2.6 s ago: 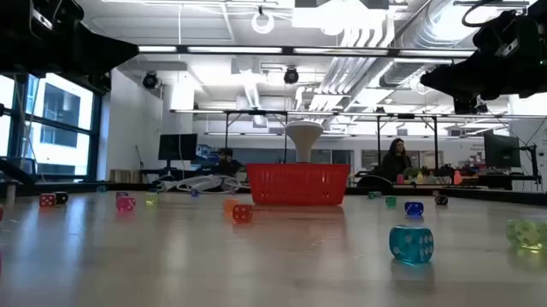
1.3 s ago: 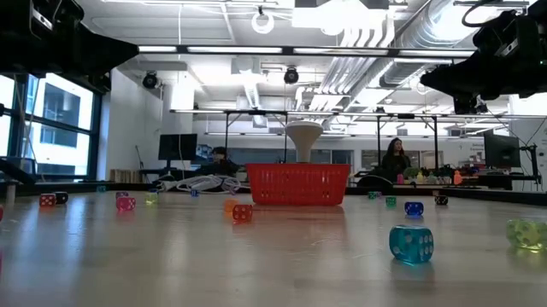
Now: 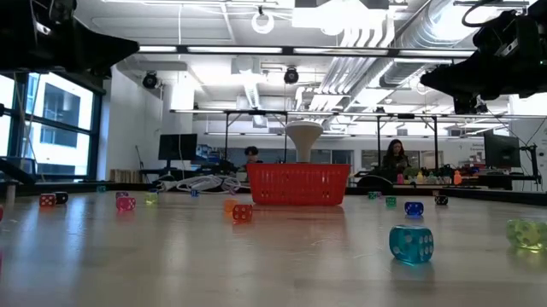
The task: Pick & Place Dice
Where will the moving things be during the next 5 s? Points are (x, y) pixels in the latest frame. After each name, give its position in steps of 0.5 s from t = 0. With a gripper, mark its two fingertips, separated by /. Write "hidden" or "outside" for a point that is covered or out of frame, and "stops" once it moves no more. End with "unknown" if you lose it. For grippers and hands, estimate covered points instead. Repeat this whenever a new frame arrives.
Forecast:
black die: (441, 200) (441, 200) (441, 200) (441, 200) (441, 200) (441, 200) (441, 200) (441, 200) (441, 200) (441, 200) (428, 195)
robot's left gripper: (137, 48)/(137, 48) (137, 47)/(137, 47) (138, 47)/(138, 47) (138, 44)/(138, 44) (142, 49)/(142, 49) (143, 54)/(143, 54) (151, 89)/(146, 84) (155, 105)/(152, 98) (157, 108)/(154, 101) (158, 107)/(154, 100) (153, 110)/(148, 102)
robot's right gripper: (421, 82)/(421, 82) (421, 82)/(421, 82) (428, 65)/(428, 65) (426, 69)/(426, 70) (459, 146)/(460, 146) (441, 180)/(455, 178) (432, 197)/(450, 194) (432, 195)/(449, 193) (439, 208)/(455, 207) (431, 206)/(446, 205) (439, 207)/(441, 207)

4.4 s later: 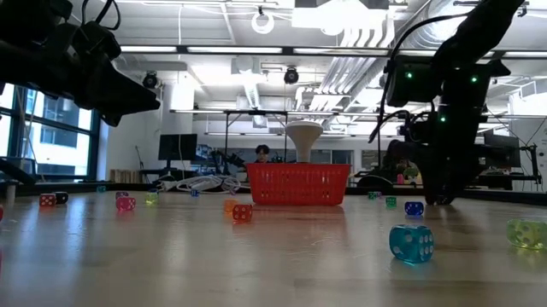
black die: (442, 200) (438, 200) (389, 174) (341, 148) (302, 127) hidden hidden hidden hidden hidden hidden
robot's left gripper: (158, 106)/(154, 99) (155, 109)/(151, 101) (151, 109)/(146, 101) (153, 106)/(147, 98) (153, 105)/(148, 97) (160, 109)/(156, 102) (165, 117)/(161, 111) stops
robot's right gripper: (431, 206)/(446, 205) (440, 207)/(443, 207) (393, 167)/(395, 166) (318, 110)/(320, 112) (294, 124)/(307, 130) (291, 123)/(306, 131) (326, 104)/(337, 117) (393, 172)/(409, 175) (387, 193)/(404, 196) (389, 200)/(405, 203) (391, 203)/(399, 203)

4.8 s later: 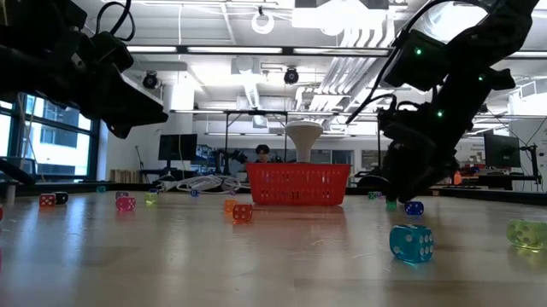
green die: (391, 201) (391, 201) (391, 201) (375, 188) (335, 156) (309, 138) (304, 142) (293, 170) (281, 197) stops
robot's left gripper: (166, 117)/(161, 110) (165, 117)/(161, 110) (165, 117)/(161, 110) (170, 110)/(166, 103) (178, 95)/(175, 91) (174, 101)/(169, 94) (166, 113)/(160, 106) (176, 96)/(172, 87) (156, 135)/(150, 128) (150, 150)/(145, 147) (110, 154)/(104, 156)
robot's right gripper: (390, 200)/(400, 202) (384, 205)/(391, 204) (392, 209)/(396, 208) (368, 174)/(369, 174) (324, 104)/(326, 105) (305, 147)/(312, 148) (295, 141)/(309, 147) (293, 143)/(306, 148) (265, 83)/(275, 94) (286, 27)/(294, 45) (289, 35)/(296, 51)

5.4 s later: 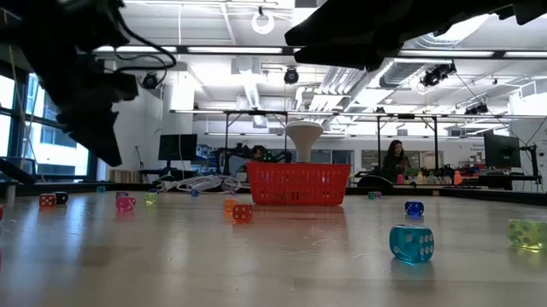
purple die: (122, 197) (122, 197) (122, 197) (124, 197) (128, 197) (128, 197) (128, 197) (129, 197) (136, 191) (177, 158) (255, 128)
robot's left gripper: (116, 163)/(119, 163) (116, 181)/(123, 179) (119, 191)/(124, 191) (122, 192)/(127, 192) (127, 190)/(133, 189) (128, 190)/(134, 189) (128, 191)/(133, 192) (123, 205)/(127, 207) (124, 206)/(125, 207) (184, 148)/(185, 148) (272, 136)/(273, 134)

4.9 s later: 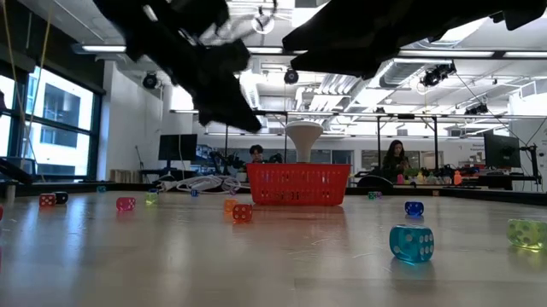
yellow-green die: (151, 198) (151, 198) (151, 198) (151, 198) (151, 198) (150, 198) (149, 198) (173, 186) (213, 166) (254, 145) hidden
robot's left gripper: (258, 132)/(259, 130) (276, 147)/(282, 140) (173, 120)/(171, 106) (150, 161)/(158, 155) (145, 181)/(157, 179) (143, 197)/(155, 197) (145, 202)/(155, 201) (161, 196)/(163, 197) (258, 128)/(260, 126) (269, 141)/(276, 135) (272, 140)/(276, 136)
robot's right gripper: (287, 46)/(294, 64) (288, 46)/(294, 65) (294, 36)/(298, 59) (291, 35)/(296, 59) (292, 37)/(296, 60) stops

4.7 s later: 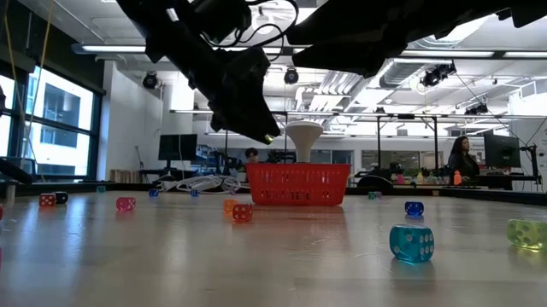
robot's left gripper: (269, 141)/(276, 134) (267, 155)/(273, 151) (270, 147)/(272, 150) (275, 142)/(276, 146) (281, 136)/(283, 139) (278, 135)/(281, 136) (192, 118)/(188, 108) (173, 104)/(165, 85) (167, 85)/(154, 63) (176, 78)/(165, 55) (162, 72)/(146, 46)
robot's right gripper: (292, 38)/(296, 60) (293, 43)/(297, 63) (292, 51)/(298, 69) (289, 115)/(305, 120) (282, 125)/(297, 131) (282, 122)/(296, 125) (318, 107)/(325, 115) (430, 181)/(426, 182) (465, 204)/(460, 197) (445, 211)/(443, 209) (425, 228)/(423, 221)

